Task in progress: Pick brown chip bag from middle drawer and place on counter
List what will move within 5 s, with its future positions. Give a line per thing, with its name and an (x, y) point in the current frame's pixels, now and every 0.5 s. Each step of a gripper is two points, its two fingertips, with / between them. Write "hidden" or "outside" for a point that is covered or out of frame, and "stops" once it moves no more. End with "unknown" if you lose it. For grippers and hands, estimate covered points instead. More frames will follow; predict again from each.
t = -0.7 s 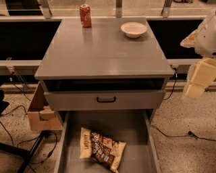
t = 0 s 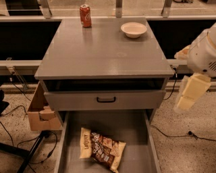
brown chip bag: (102, 149) (102, 149) (102, 149) (102, 149) (102, 149) (102, 149) (102, 149) (102, 149) (102, 149) (101, 149) (96, 150)
robot gripper with yellow fingers: (178, 111)/(175, 56) (157, 131)/(158, 81) (137, 151)/(142, 106) (118, 164)/(127, 124) (106, 159)/(120, 124) (102, 154)/(118, 123) (101, 153)/(117, 123) (100, 153)/(116, 125) (98, 155)/(113, 131) (96, 156)/(109, 138) (94, 154)/(104, 142)

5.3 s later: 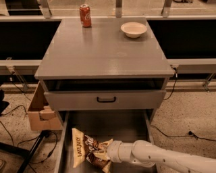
brown chip bag: (92, 151) (90, 150) (92, 147) (98, 128) (107, 109) (113, 86) (113, 58) (100, 46) (90, 46) stops
robot gripper with yellow fingers: (93, 153)/(100, 145) (93, 153)/(101, 144) (95, 149)/(103, 139) (101, 130)/(110, 119) (110, 110)/(118, 99) (115, 88)/(124, 77) (115, 60)/(124, 51) (102, 47)/(111, 39) (91, 47)/(99, 40) (91, 47)/(99, 40) (87, 52)/(100, 38)

